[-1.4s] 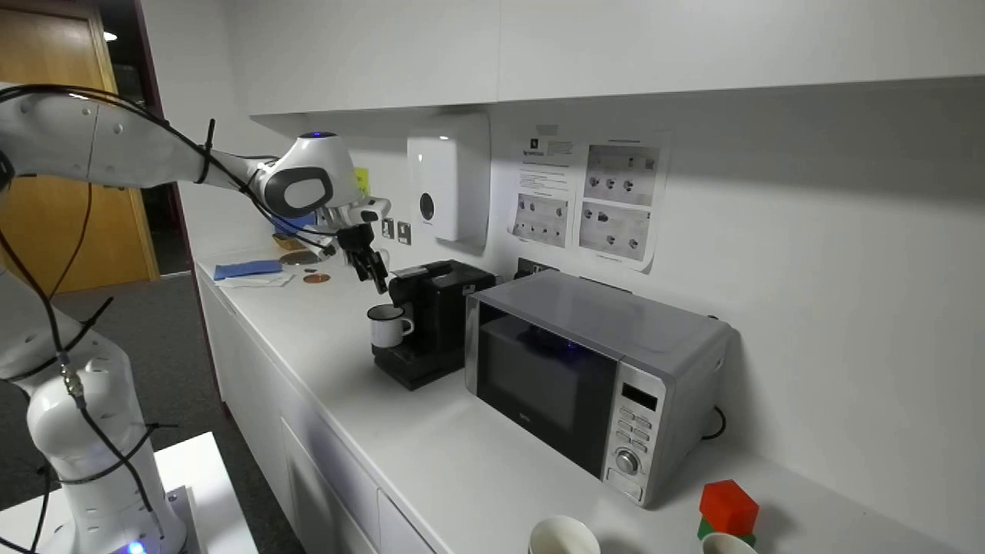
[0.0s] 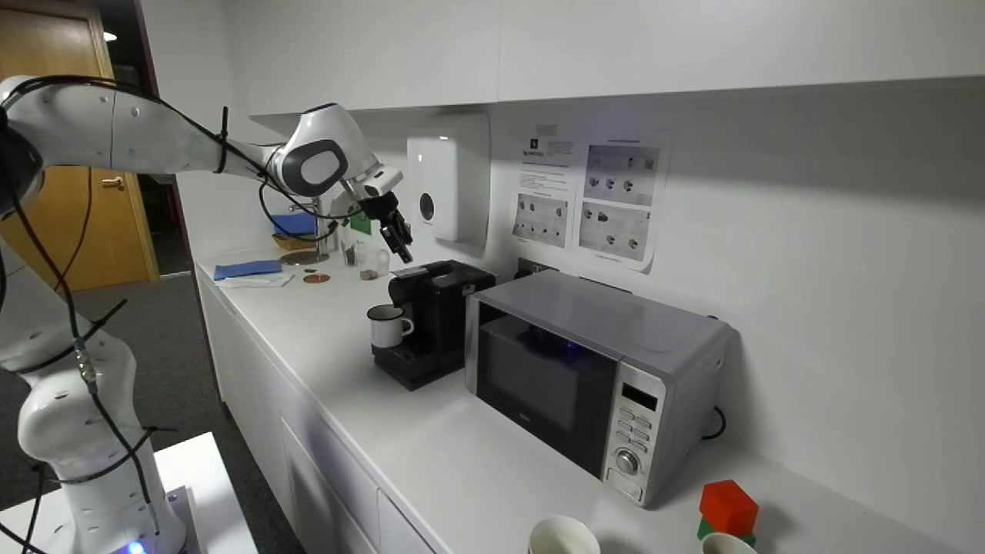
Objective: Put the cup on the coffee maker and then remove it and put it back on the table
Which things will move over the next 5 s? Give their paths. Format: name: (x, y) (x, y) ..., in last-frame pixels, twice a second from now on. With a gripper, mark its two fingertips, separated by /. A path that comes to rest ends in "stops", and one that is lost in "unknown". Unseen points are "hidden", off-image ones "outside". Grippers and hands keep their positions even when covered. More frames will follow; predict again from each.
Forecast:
gripper: (411, 262)/(411, 243) (409, 262)/(411, 245) (404, 257)/(407, 242) (408, 253)/(411, 239) (413, 261)/(417, 246) (419, 270)/(422, 255) (421, 275)/(425, 260) (422, 279)/(426, 264) stops

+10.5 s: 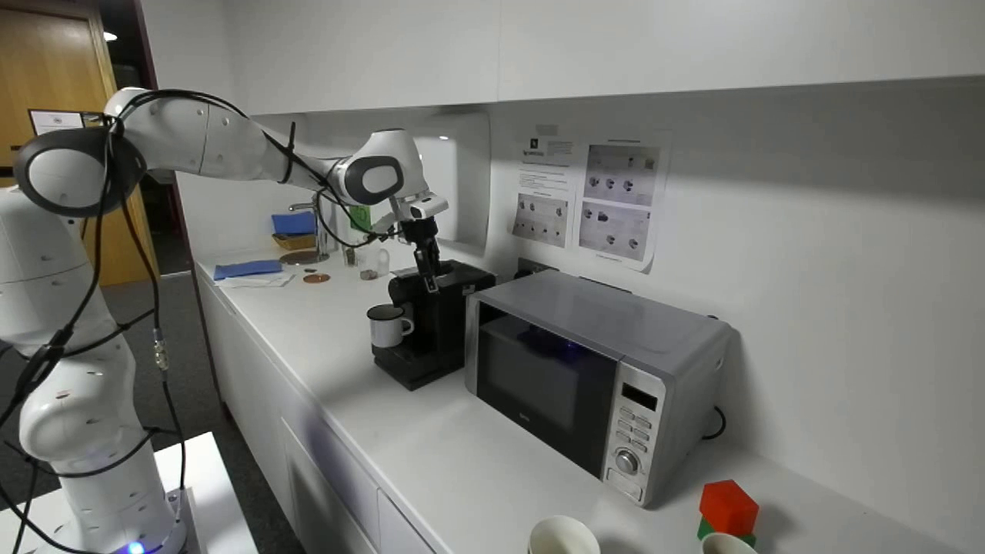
gripper: (435, 291)/(440, 276) (441, 293)/(445, 278) (445, 295)/(449, 280) (445, 296)/(449, 282) (445, 297)/(449, 283) (446, 297)/(450, 283) (450, 292)/(454, 277) (448, 277)/(453, 262) (446, 263)/(442, 249) (438, 266)/(424, 254) (426, 277)/(406, 265)

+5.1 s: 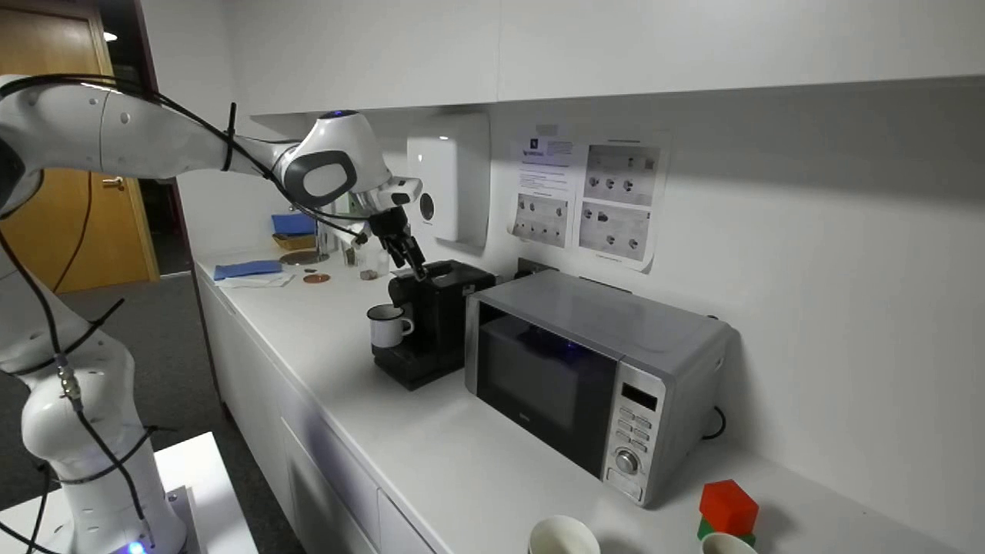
gripper: (423, 279)/(404, 267) (404, 291)/(385, 279) (388, 303)/(370, 289) (385, 305)/(367, 290) (385, 306)/(368, 291) (379, 312)/(367, 295) stops

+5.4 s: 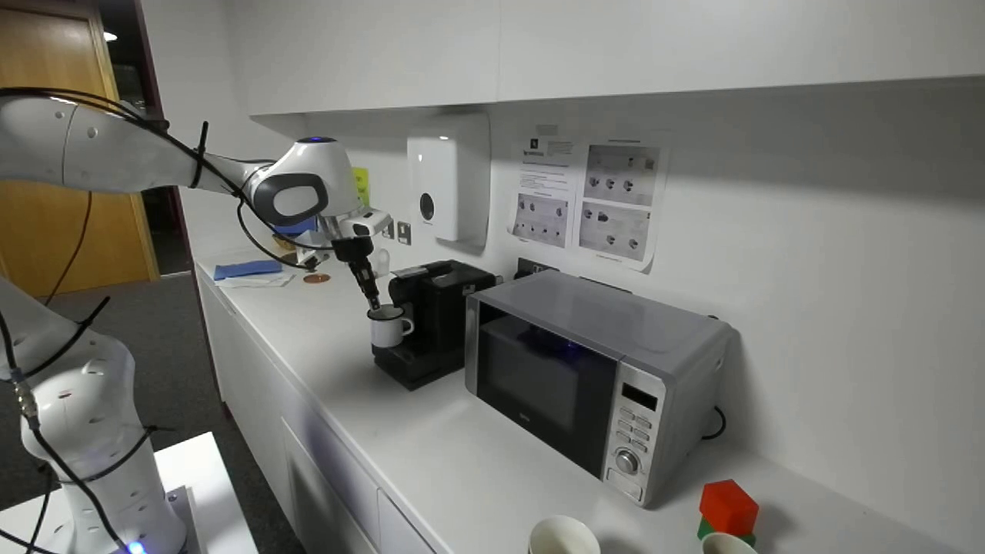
gripper: (378, 310)/(369, 293) (378, 310)/(369, 293) (378, 311)/(369, 293) (376, 316)/(371, 298) (374, 313)/(373, 295) (379, 309)/(379, 292) (383, 317)/(383, 300) (383, 324)/(384, 307) (384, 329)/(384, 312) stops

